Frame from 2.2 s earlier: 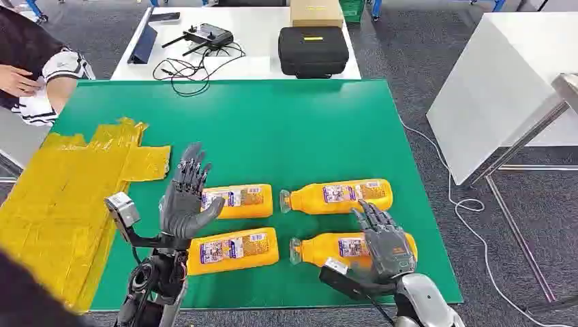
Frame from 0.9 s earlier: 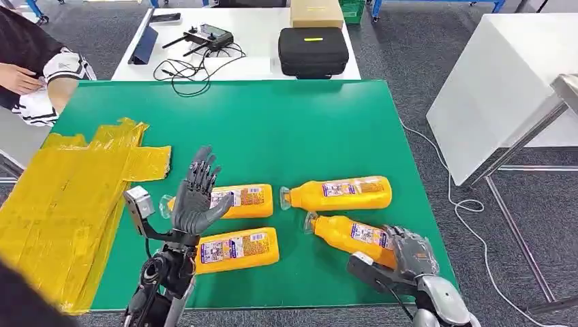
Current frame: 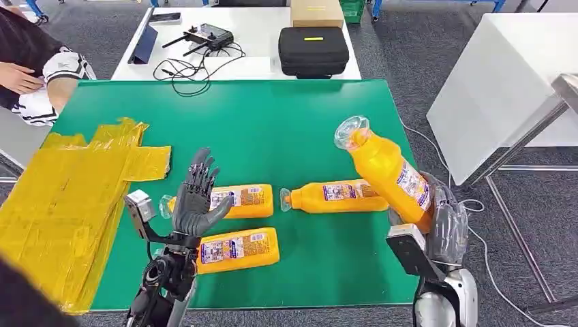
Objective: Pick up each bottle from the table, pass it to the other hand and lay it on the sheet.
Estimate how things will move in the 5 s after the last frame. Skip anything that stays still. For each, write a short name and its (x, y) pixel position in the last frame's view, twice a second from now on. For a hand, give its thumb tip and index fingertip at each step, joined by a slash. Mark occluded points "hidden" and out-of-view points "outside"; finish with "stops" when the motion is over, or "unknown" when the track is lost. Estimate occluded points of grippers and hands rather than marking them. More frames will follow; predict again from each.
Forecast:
orange detergent bottle: (390, 174) (369, 163) (310, 145) (260, 157) (220, 166) (222, 170) (188, 156) (137, 162) (83, 175) (77, 182) (94, 188)
left robot hand: (231, 198)/(208, 149) (238, 195)/(214, 138) (254, 189)/(226, 109) (249, 188)/(220, 107) (246, 187)/(218, 108) (247, 190)/(227, 129) (221, 171)/(188, 119) (173, 172)/(147, 126) (122, 180)/(109, 140) (110, 188)/(109, 152) (122, 197)/(126, 161)
right robot hand: (393, 214)/(422, 174) (367, 202)/(399, 164) (303, 184)/(339, 145) (263, 200)/(287, 154) (232, 212)/(246, 161) (233, 215)/(247, 164) (261, 208)/(286, 142) (311, 200)/(357, 136) (364, 192)/(433, 136) (385, 188)/(464, 135) (382, 185)/(457, 132)

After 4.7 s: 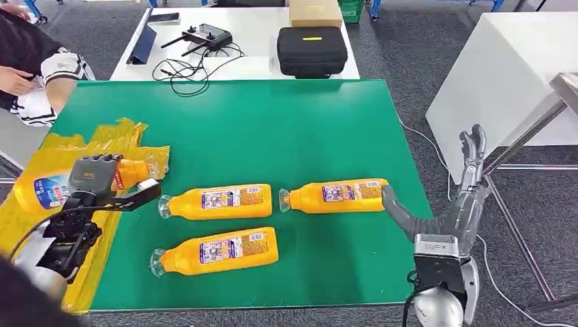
orange detergent bottle: (87, 182) (98, 192) (103, 184) (105, 184) stops
orange detergent bottle: (339, 197) (339, 197) (339, 197) (339, 197) (339, 197) (339, 197) (339, 196) (333, 189) (360, 140) (382, 108) (346, 119)
left robot hand: (116, 191)/(119, 156) (126, 201)/(131, 163) (139, 195)/(135, 155) (155, 157)/(124, 106) (169, 178)/(99, 99) (160, 215)/(63, 107) (159, 229)/(59, 112) (170, 222)/(79, 112) (202, 202)/(143, 106) (224, 188)/(186, 99) (230, 188)/(199, 98)
right robot hand: (386, 187)/(463, 134) (379, 183)/(453, 130) (376, 183)/(441, 129) (380, 178)/(417, 122) (359, 196)/(370, 146) (349, 208)/(350, 167) (348, 211)/(348, 176) (345, 207)/(347, 172) (364, 173)/(385, 135) (364, 146)/(411, 116) (327, 155)/(372, 125)

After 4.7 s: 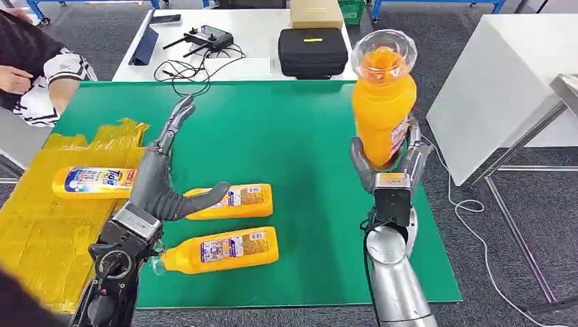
orange detergent bottle: (384, 107) (321, 128) (257, 149) (209, 158) (182, 149) (156, 141) (118, 141) (90, 147) (86, 148) (95, 137) (109, 118)
left robot hand: (227, 186)/(191, 98) (232, 189)/(204, 98) (237, 191)/(216, 99) (231, 187)/(213, 99) (207, 173)/(188, 97) (184, 160)/(164, 95) (152, 154)/(137, 99) (128, 155)/(122, 110) (123, 156)/(120, 111) (134, 155)/(122, 102) (154, 152)/(128, 89)
right robot hand: (355, 141)/(411, 118) (308, 165)/(346, 130) (262, 190)/(281, 141) (237, 202)/(249, 144) (244, 197)/(267, 135) (251, 191)/(284, 126) (273, 187)/(320, 120) (291, 188)/(345, 121) (288, 190)/(336, 124) (283, 197)/(314, 134) (277, 206)/(286, 149)
human hand on the left: (31, 74)/(32, 83) (31, 74)/(32, 83) (31, 73)/(32, 82) (31, 73)/(32, 82) (31, 73)/(32, 82) (31, 73)/(32, 82) (31, 73)/(32, 82) (31, 72)/(32, 81) (24, 84)/(25, 93) (34, 106)/(33, 115) (58, 130)/(56, 140)
human hand on the right: outside outside outside outside outside outside outside outside (70, 66)/(93, 79) (72, 69)/(96, 79) (77, 75)/(102, 79)

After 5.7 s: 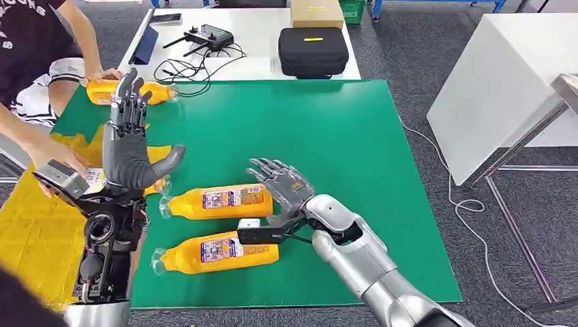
orange detergent bottle: (107, 182) (100, 132) (89, 88) (81, 68) (88, 71) (95, 75) stops
orange detergent bottle: (130, 92) (128, 90) (119, 85) (105, 70) (110, 61) (121, 66) stops
left robot hand: (182, 148)/(135, 70) (186, 152)/(138, 70) (192, 154)/(143, 69) (198, 154)/(151, 67) (203, 156)/(158, 66) (208, 157)/(163, 69) (201, 161)/(154, 80) (189, 162)/(138, 85) (181, 163)/(128, 89) stops
right robot hand: (268, 220)/(247, 170) (255, 211)/(240, 159) (246, 208)/(239, 157) (247, 211)/(245, 166) (250, 213)/(247, 169) (248, 220)/(247, 179) (221, 202)/(231, 130) (200, 220)/(200, 151) (205, 245)/(200, 188) (216, 252)/(214, 199) (222, 256)/(220, 208)
human hand on the left: (92, 164)/(87, 175) (82, 115)/(84, 135) (77, 83)/(89, 104) (80, 81)/(99, 96) (85, 82)/(105, 98) (78, 77)/(73, 103) (54, 75)/(53, 89) (31, 87)/(34, 97) (23, 93)/(30, 105) stops
human hand on the right: (84, 83)/(110, 79) (88, 77)/(112, 77) (93, 71)/(118, 75) (99, 68)/(126, 77) (110, 70)/(135, 82) (56, 87)/(70, 105) (55, 77)/(69, 79) (40, 92)/(54, 97) (30, 103)/(45, 114) stops

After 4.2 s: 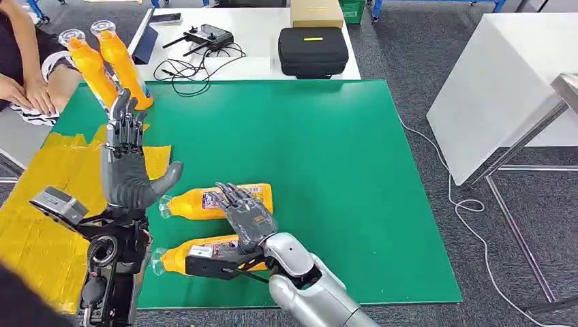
orange detergent bottle: (218, 255) (217, 250) (216, 244) (215, 239) (215, 239) (213, 223) (219, 189) (242, 163) (266, 137) (268, 124) (240, 133)
left robot hand: (180, 163)/(127, 90) (181, 162)/(130, 91) (182, 160)/(133, 92) (183, 158)/(135, 92) (185, 158)/(138, 95) (183, 159)/(136, 96) (187, 160)/(143, 96) (201, 159)/(170, 98) (216, 159)/(197, 99) (226, 159)/(213, 102) (228, 160)/(212, 107)
right robot hand: (212, 250)/(210, 194) (219, 254)/(216, 203) (225, 257)/(222, 211) (231, 260)/(228, 220) (235, 259)/(232, 219) (240, 246)/(235, 205) (244, 222)/(248, 177) (259, 202)/(275, 159) (275, 182)/(302, 140) (276, 174)/(307, 131) (256, 183)/(278, 135)

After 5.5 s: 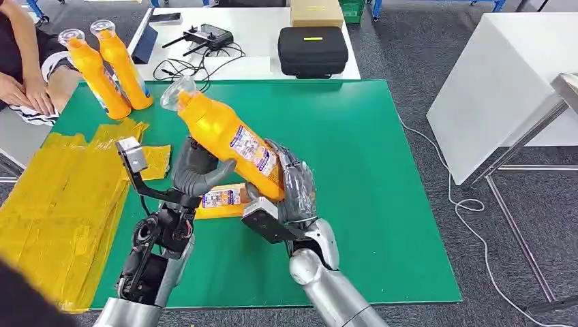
orange detergent bottle: (229, 141) (252, 128) (215, 145) (186, 157) (182, 157) (170, 150) (132, 140) (89, 149) (86, 165) (89, 192) (90, 208)
left robot hand: (234, 162)/(213, 110) (235, 163)/(217, 107) (228, 164)/(216, 107) (211, 165)/(205, 116) (207, 162)/(197, 132) (199, 154)/(183, 124) (168, 140)/(143, 114) (112, 163)/(91, 121) (101, 181)/(93, 139) (105, 206)/(101, 167) (107, 220)/(103, 183)
right robot hand: (249, 187)/(267, 141) (269, 174)/(290, 130) (242, 188)/(255, 141) (223, 195)/(226, 147) (221, 200)/(222, 150) (230, 209)/(240, 151) (268, 185)/(310, 129) (304, 176)/(365, 122) (309, 183)/(367, 128) (301, 188)/(353, 130) (297, 190)/(345, 131)

